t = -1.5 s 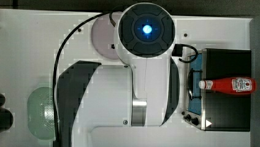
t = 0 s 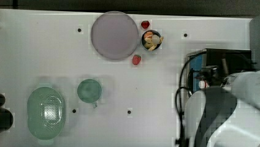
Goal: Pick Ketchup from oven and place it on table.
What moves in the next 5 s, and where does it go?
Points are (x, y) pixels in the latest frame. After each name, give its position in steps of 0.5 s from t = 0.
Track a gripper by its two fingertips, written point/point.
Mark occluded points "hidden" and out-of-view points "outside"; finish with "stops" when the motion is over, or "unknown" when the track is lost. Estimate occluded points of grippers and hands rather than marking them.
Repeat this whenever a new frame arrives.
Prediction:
red ketchup bottle: (230, 85) (230, 85) (230, 85) (230, 85) (230, 85) (230, 86) (236, 86) (227, 74) hidden (128, 77) hidden
gripper: (212, 102)/(204, 78) (234, 98)/(230, 75) (248, 90)/(248, 66) (232, 96)/(233, 76) (237, 92)/(239, 76) (240, 92)/(242, 77) (248, 95)/(247, 77) (233, 81)/(229, 61) (168, 64)/(158, 48) (126, 72)/(115, 61) (139, 82)/(131, 71)

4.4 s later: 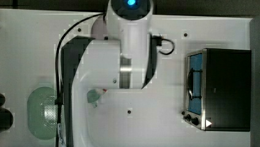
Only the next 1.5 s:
gripper: (129, 68)/(117, 55) (136, 78)/(127, 68) (149, 89)/(142, 78) (147, 90)/(137, 77)

